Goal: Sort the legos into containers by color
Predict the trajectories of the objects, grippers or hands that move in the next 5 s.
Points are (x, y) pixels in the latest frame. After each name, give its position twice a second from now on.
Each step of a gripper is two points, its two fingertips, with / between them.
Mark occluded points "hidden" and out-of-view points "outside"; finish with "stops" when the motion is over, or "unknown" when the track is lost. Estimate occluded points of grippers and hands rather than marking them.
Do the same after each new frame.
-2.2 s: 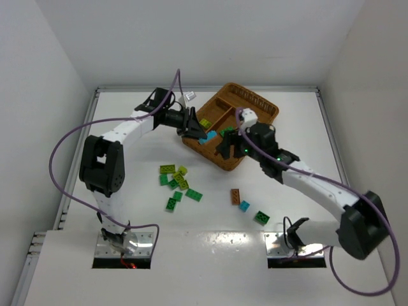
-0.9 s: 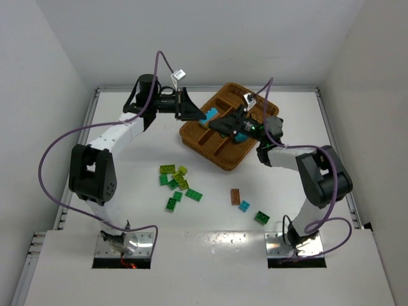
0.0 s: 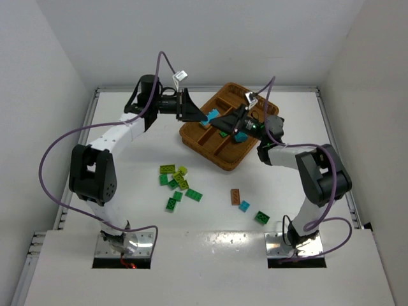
long cyan brick: (210, 117) (204, 114) (200, 114) (208, 124) (213, 126) (230, 139) (233, 157) stops
brown flat lego piece: (212, 120) (231, 124) (243, 112) (250, 106) (250, 107) (249, 112) stops
robot's left gripper: (205, 118)/(206, 117) (198, 114)/(199, 112) (196, 117)/(200, 116) (203, 124)/(209, 124) (209, 127)/(215, 127) (227, 138)/(233, 139) (222, 141)/(239, 145) (175, 129)/(194, 130) (171, 136)/(190, 136) stops
robot's right gripper: (211, 120)/(211, 122) (226, 129)/(227, 131) (246, 105)/(252, 108) (251, 102)/(257, 104) (248, 102)/(258, 105) (253, 99)/(270, 105) (266, 112)/(284, 119) (246, 184)/(264, 186) (236, 210)/(254, 206) (236, 210)/(248, 205) (238, 190)/(245, 188)

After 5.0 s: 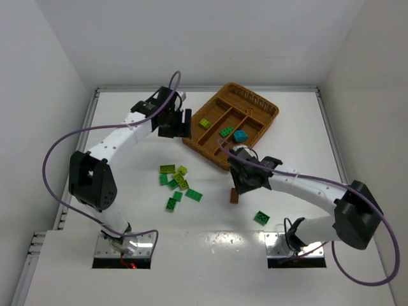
dark green brick: (262, 218) (262, 218) (262, 218) (262, 218) (262, 218) (255, 213) (244, 186) (227, 138) (218, 126) (219, 134) (219, 134)
robot's left gripper: (174, 136)/(190, 137) (164, 136)/(181, 135) (162, 135)/(178, 134) (165, 137)/(182, 136) (168, 138)/(184, 138) (169, 138)/(185, 138) (167, 138)/(184, 138) (157, 137)/(178, 136) (152, 137)/(174, 136) (150, 138)/(171, 136) (149, 153)/(170, 151)
robot's right gripper: (238, 189)/(245, 187) (228, 143)/(235, 142) (235, 146)/(252, 145) (255, 198)/(274, 202) (247, 216)/(265, 219) (248, 216)/(259, 216) (241, 186)/(248, 186) (226, 134)/(232, 135) (216, 124)/(222, 124) (221, 137)/(234, 136) (201, 190)/(213, 181)

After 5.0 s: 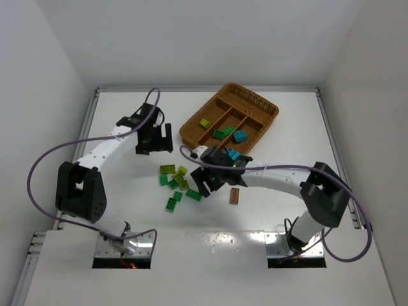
long green brick: (194, 195) hidden hidden hidden (215, 144) hidden (213, 146) stops
robot's left gripper: (149, 153)/(170, 151) (135, 147)/(156, 141) (135, 145)/(155, 139) (136, 142)/(158, 137) (136, 144)/(158, 140) (134, 144)/(156, 139) (134, 144)/(155, 139) (124, 144)/(145, 135) (122, 145)/(142, 135) (123, 145)/(143, 134) (142, 146)/(164, 141)
robot's right gripper: (201, 192)/(212, 182) (192, 197)/(202, 186) (199, 189)/(203, 185) (218, 134)/(223, 134) (213, 128)/(226, 127) (198, 170)/(211, 164) (182, 202)/(189, 194) (180, 200)/(188, 191) (173, 196)/(180, 186) (180, 183)/(185, 178) (213, 135)/(220, 134)

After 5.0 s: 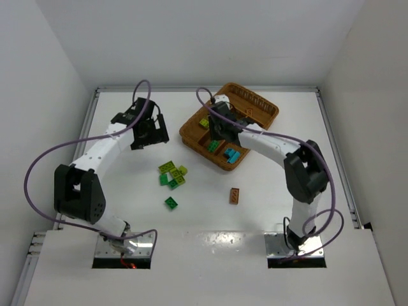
dark green brick: (171, 203) (171, 203) (171, 203) (172, 203) (183, 190) (197, 165) (209, 145) (215, 141) stops
robot's left gripper: (143, 147)/(164, 141) (152, 158)/(174, 154) (158, 193)/(179, 187) (167, 203)/(181, 195) (178, 191)/(186, 188) (200, 142)/(208, 141) (205, 135)/(212, 135) (199, 135)/(216, 135) (160, 175)/(178, 171) (155, 178)/(169, 172) (158, 182)/(166, 180)
robot's right gripper: (214, 134)/(220, 133) (217, 134)/(223, 133) (214, 131)/(230, 130) (220, 130)/(236, 128) (226, 133)/(243, 133) (248, 145)/(265, 148) (258, 155)/(275, 159) (258, 155)/(276, 160) (254, 157)/(272, 161) (251, 159)/(268, 162) (250, 160)/(268, 163)

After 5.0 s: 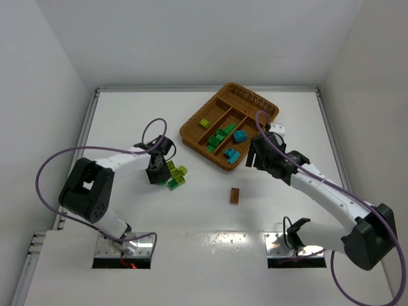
brown flat lego piece: (235, 196) (235, 196) (235, 196) (235, 196) (235, 196) (235, 195) (235, 195) hidden hidden (261, 112) (262, 116)
small green brick: (162, 181) hidden (209, 130) (211, 138) stops
robot's left gripper: (158, 182)/(166, 180) (185, 138)/(192, 136) (204, 132)/(217, 131) (196, 133)/(211, 133) (158, 166)/(177, 166) (157, 155)/(176, 153) (153, 150)/(172, 147) (154, 144)/(173, 141) (155, 145)/(176, 143) (154, 148)/(176, 146) (149, 162)/(169, 154)
robot's right gripper: (250, 160)/(268, 163) (251, 159)/(269, 162) (254, 159)/(272, 162) (253, 159)/(271, 162) (233, 174)/(250, 173) (227, 195)/(243, 193) (234, 193)/(240, 192) (244, 123)/(251, 124) (251, 94)/(257, 96) (253, 99)/(265, 102) (259, 103)/(273, 107)

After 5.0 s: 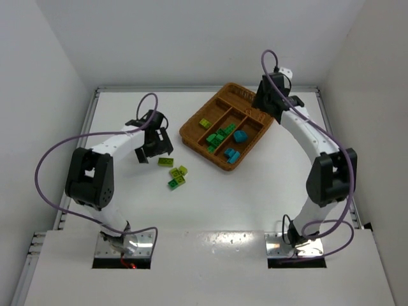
long lime brick: (166, 162) (170, 161) (172, 155) (184, 129) (196, 128) (198, 129) (197, 128) hidden hidden hidden (196, 128)
small lime brick: (182, 170) (182, 170) (182, 170) (182, 170) (182, 170) (183, 170) (184, 171) (191, 149) (197, 135) (200, 132) (202, 130)
robot's left gripper: (149, 162)/(169, 154) (158, 167)/(175, 155) (167, 156)/(173, 152) (174, 128)/(181, 125) (184, 120)/(203, 113) (171, 160)/(192, 161) (178, 168)/(192, 171) (188, 154)/(196, 156) (195, 117)/(212, 117) (171, 144)/(192, 143) (167, 175)/(186, 168)
robot's right gripper: (259, 103)/(273, 108) (257, 115)/(271, 119) (258, 116)/(272, 120) (260, 122)/(274, 125) (264, 123)/(279, 127) (265, 132)/(280, 137) (264, 134)/(279, 138) (265, 134)/(280, 138) (265, 135)/(280, 139) (264, 135)/(281, 140) (257, 139)/(276, 142)

